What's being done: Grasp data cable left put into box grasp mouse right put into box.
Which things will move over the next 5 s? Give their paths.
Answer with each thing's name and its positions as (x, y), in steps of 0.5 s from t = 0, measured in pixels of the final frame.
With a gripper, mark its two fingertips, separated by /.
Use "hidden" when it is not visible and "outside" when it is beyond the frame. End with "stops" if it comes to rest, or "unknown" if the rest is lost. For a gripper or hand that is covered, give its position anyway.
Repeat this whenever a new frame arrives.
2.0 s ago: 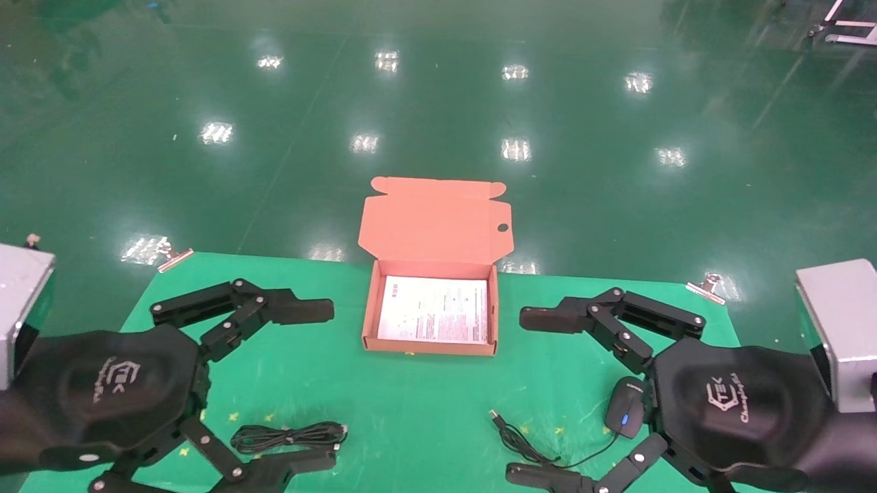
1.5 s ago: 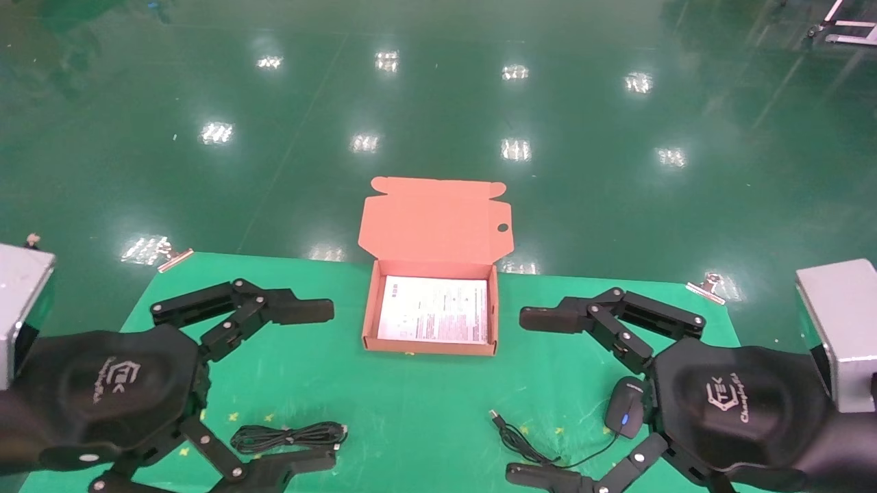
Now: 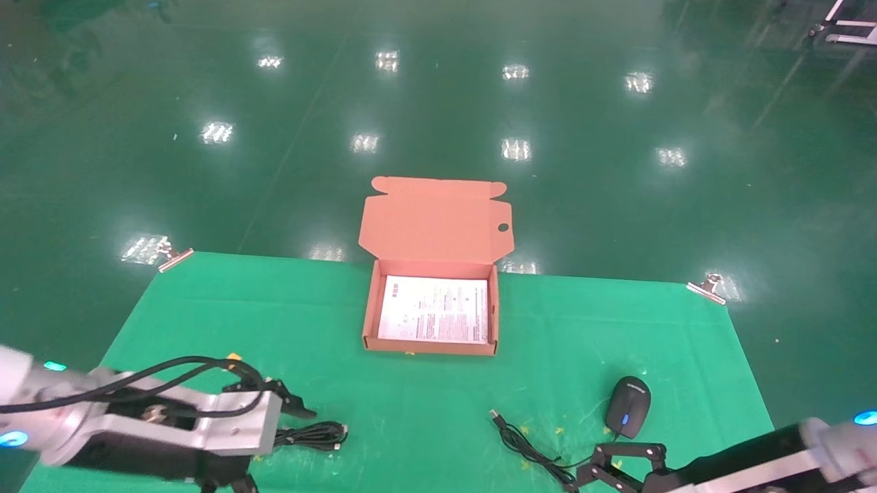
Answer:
coiled black data cable: (289, 437) (289, 437) (289, 437) (289, 437) (289, 437) (289, 437) (289, 437) (290, 435) (285, 421) (265, 346) (277, 230)
black wired mouse: (626, 407) (626, 407) (626, 407) (626, 407) (626, 407) (626, 407) (626, 407) (626, 407) (628, 400) (605, 349) (473, 239)
robot's left gripper: outside/(318, 436) (275, 481)/(290, 415) (278, 478)/(284, 418) (285, 472)/(283, 418) (283, 469)/(281, 416) (277, 470)/(277, 419) (280, 466)/(279, 424) (282, 455)/(282, 436) (275, 437)/(275, 430) (255, 343)/(255, 336) (268, 230)/(268, 223)
robot's right gripper: outside outside/(597, 482) outside/(582, 456) outside/(563, 454) outside/(551, 450) outside/(549, 452) outside/(548, 458) (552, 491)/(549, 470) (557, 447)/(557, 441) (563, 306)/(563, 301) (481, 169)/(482, 164)

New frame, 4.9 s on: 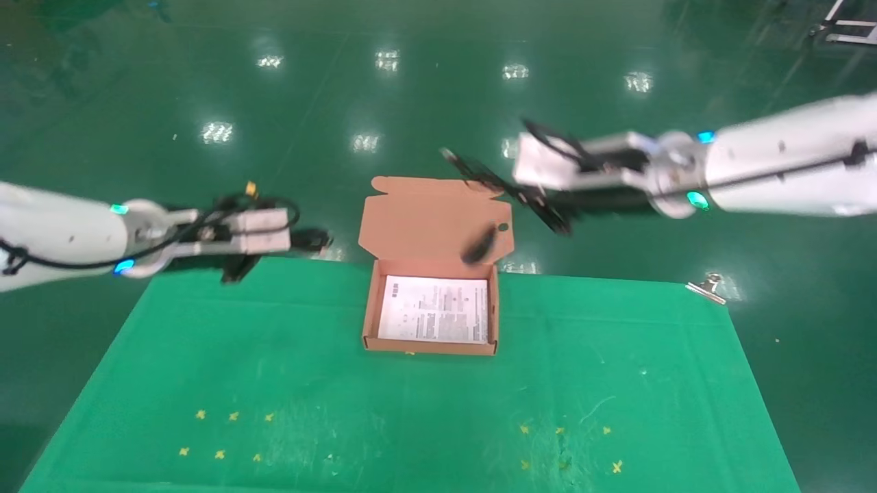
coiled black data cable: (274, 241) (287, 184) (271, 172) (236, 195) (233, 200) (233, 200) (233, 200) (237, 201) (329, 244) (410, 266) (434, 275)
black wired mouse: (480, 245) (447, 214) (441, 219) (434, 262) (414, 286) (401, 310) (404, 318) stops
robot's left gripper: (265, 248)/(264, 240) (276, 189)/(275, 181) (257, 187)/(256, 180) (215, 213)/(213, 206) (209, 217)/(208, 210) (209, 217)/(208, 210) (209, 218)/(208, 210) (216, 222)/(215, 215) (283, 246)/(282, 239) (381, 266)/(381, 259) (425, 280)/(425, 274)
robot's right gripper: (499, 191)/(499, 186) (440, 120)/(441, 114) (419, 135)/(420, 129) (412, 196)/(412, 190) (387, 233)/(388, 228) (410, 274)/(411, 270) (428, 298)/(429, 293) (429, 299)/(432, 292) (459, 281)/(465, 262) (538, 276)/(554, 236) (570, 291)/(590, 242)

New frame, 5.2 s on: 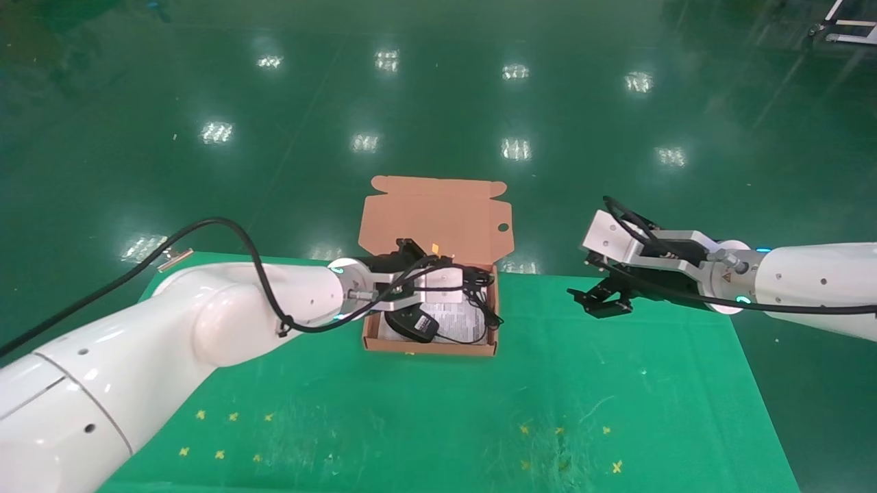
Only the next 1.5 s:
robot's left gripper: (429, 282)/(429, 275) (427, 286)/(427, 271) (413, 232)/(411, 195) (396, 215)/(383, 165)
robot's right gripper: (572, 292)/(592, 242) (571, 291)/(592, 242) (580, 263)/(601, 212) (569, 277)/(590, 225)

